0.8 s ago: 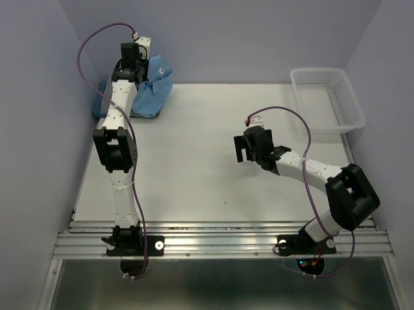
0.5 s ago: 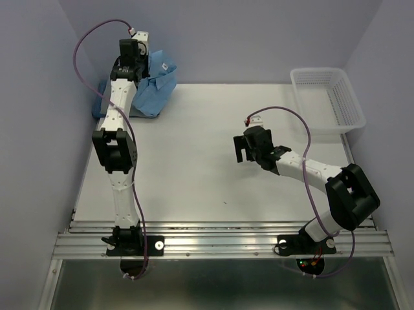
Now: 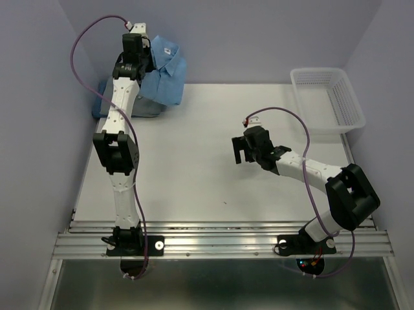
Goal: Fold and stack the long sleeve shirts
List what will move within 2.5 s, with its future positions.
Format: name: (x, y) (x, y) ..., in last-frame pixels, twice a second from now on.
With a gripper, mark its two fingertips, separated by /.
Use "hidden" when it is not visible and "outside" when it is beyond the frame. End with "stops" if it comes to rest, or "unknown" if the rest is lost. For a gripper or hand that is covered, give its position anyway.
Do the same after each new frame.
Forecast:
light blue long sleeve shirt: (161, 73) (142, 81) (135, 88) (131, 91) stops
robot's left gripper: (149, 63)/(149, 63) (130, 73)/(131, 73) (117, 87)/(117, 86) (98, 77)/(116, 70) (121, 86)/(143, 73) unknown
robot's right gripper: (238, 154)/(258, 149) (240, 157)/(260, 152) (239, 159)/(259, 153) (240, 161)/(260, 155) (254, 154)/(276, 156) unknown

